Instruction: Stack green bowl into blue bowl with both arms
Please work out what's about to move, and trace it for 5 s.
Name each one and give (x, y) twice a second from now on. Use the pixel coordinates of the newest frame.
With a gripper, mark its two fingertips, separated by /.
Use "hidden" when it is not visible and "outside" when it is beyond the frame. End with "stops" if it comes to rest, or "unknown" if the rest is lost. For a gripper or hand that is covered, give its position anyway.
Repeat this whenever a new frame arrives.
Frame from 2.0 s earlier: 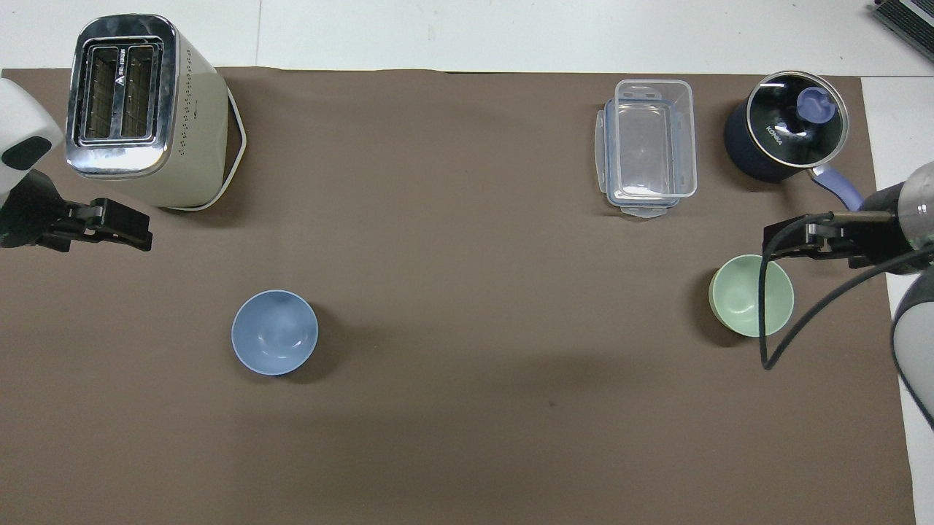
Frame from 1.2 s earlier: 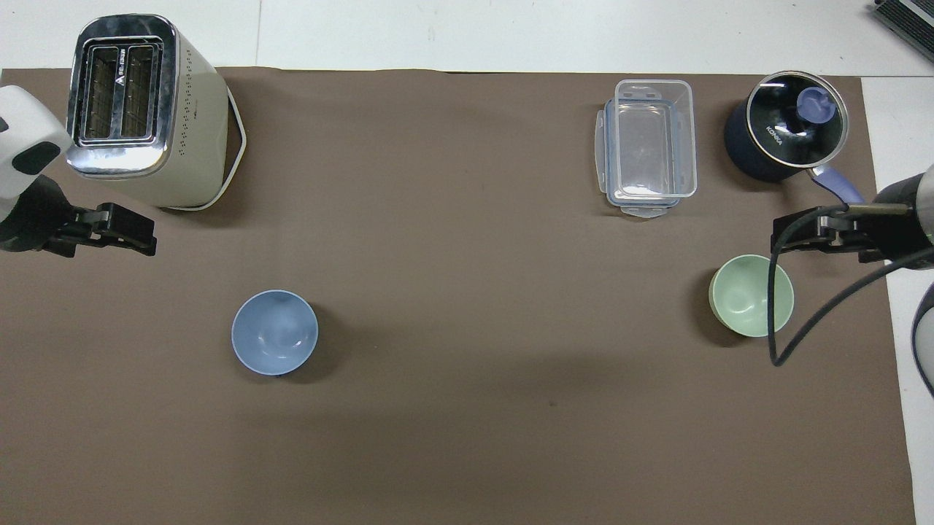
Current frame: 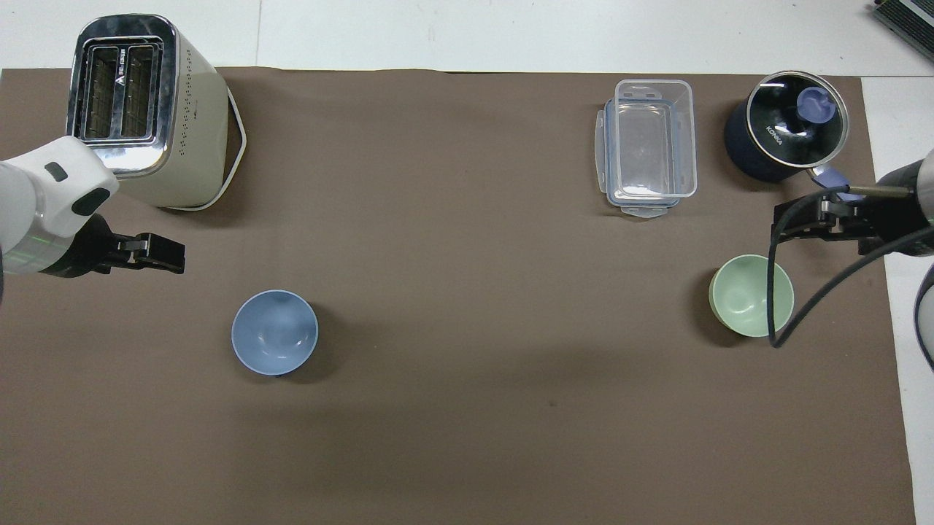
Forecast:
blue bowl: (274, 332) (274, 332) (274, 332) (282, 335) (297, 338) (331, 331) (417, 346) (462, 358) stops
robot's left gripper: (176, 263)/(106, 264) (222, 283)/(164, 280) (259, 325)/(208, 318) (265, 336)/(250, 334) (262, 332)/(259, 332) (300, 325)/(297, 325) (386, 338)/(383, 338) (430, 350)/(427, 350) (443, 341)/(412, 339) (377, 283)/(323, 286) (263, 249)/(202, 250)
robot's right gripper: (862, 248)/(779, 236) (862, 248)/(779, 236) (862, 248)/(779, 236) (862, 248)/(779, 236) (863, 248)/(780, 236) (868, 248)/(785, 235) (869, 248)/(786, 235) (869, 248)/(786, 235) (872, 249)/(790, 235) (878, 246)/(797, 231) (885, 249)/(812, 243)

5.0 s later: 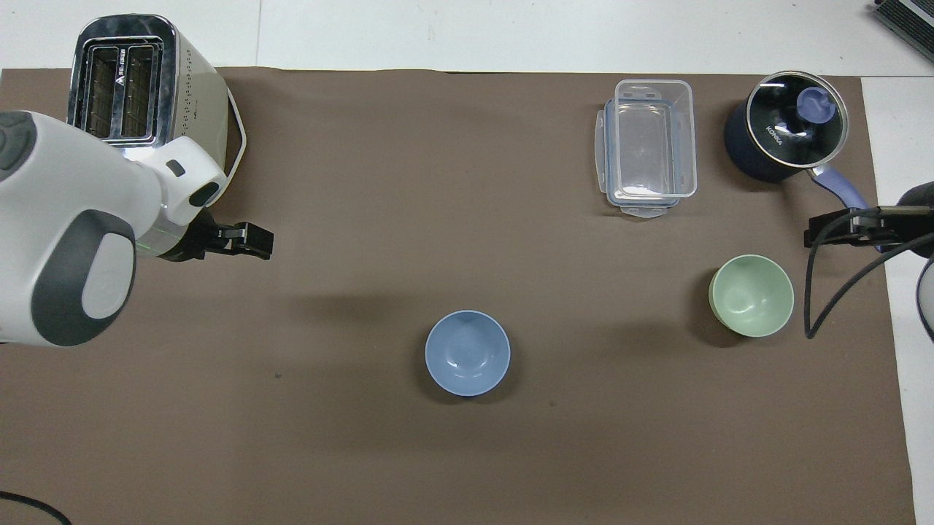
green bowl: (752, 296) (752, 296) (752, 296) (751, 296) (747, 296) (746, 286) (687, 283) (576, 296) (506, 315) (479, 332) (471, 346)
robot's left gripper: (259, 248)/(198, 248) (180, 242)/(103, 235) (147, 239)/(64, 234) (141, 226)/(62, 225) stops
robot's right gripper: (885, 249)/(812, 244) (828, 270)/(771, 269) (811, 283)/(759, 283) (804, 289)/(758, 292) (784, 294)/(769, 295) (788, 289)/(786, 289) (740, 281)/(738, 281) (608, 299)/(605, 299) (540, 318)/(537, 318) (524, 328)/(522, 328) (512, 348)/(510, 348)

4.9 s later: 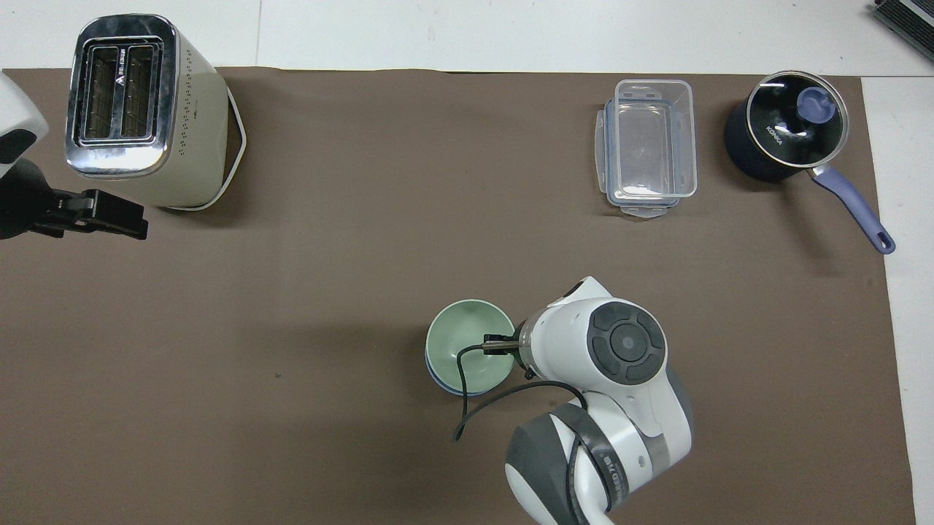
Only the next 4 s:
robot's right gripper: (512, 345)/(510, 345) (513, 347)/(511, 346) (508, 346)/(506, 346) (517, 348)/(496, 347) (570, 321)/(514, 311) (734, 265)/(671, 252) (841, 227)/(763, 215) (881, 240)/(795, 227) (874, 253)/(789, 240)

